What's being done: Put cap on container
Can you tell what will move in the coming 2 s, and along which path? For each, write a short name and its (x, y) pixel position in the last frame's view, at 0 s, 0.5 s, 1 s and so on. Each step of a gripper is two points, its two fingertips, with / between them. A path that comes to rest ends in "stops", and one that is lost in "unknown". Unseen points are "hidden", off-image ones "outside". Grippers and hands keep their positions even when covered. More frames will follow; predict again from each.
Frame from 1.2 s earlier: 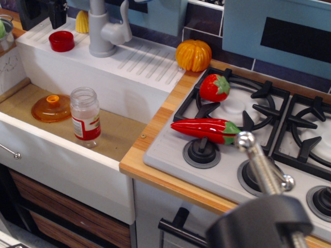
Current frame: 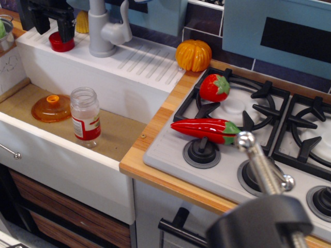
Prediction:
red cap: (62, 41) (62, 41) (60, 44) (62, 54) (74, 71)
black robot gripper: (43, 34)/(67, 42) (47, 45)/(71, 53) (45, 47)/(70, 55) (46, 58)/(73, 65) (57, 76)/(88, 83)

